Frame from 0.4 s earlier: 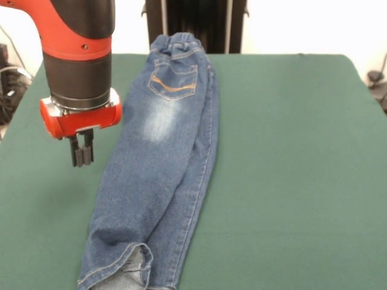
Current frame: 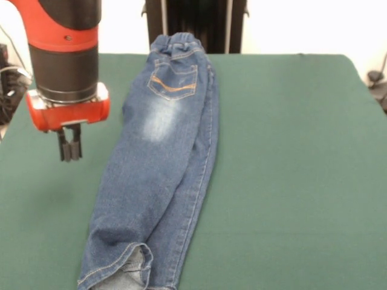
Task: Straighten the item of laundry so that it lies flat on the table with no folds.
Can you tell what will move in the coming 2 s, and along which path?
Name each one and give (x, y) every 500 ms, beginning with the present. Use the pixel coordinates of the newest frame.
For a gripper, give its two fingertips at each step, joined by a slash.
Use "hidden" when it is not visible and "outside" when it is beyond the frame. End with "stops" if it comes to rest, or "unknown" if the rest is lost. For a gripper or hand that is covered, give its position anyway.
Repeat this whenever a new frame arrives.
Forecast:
gripper: (76, 161)/(76, 161) (48, 151)/(48, 151) (40, 150)/(40, 150) (58, 154)/(27, 154) (55, 158)/(22, 157)

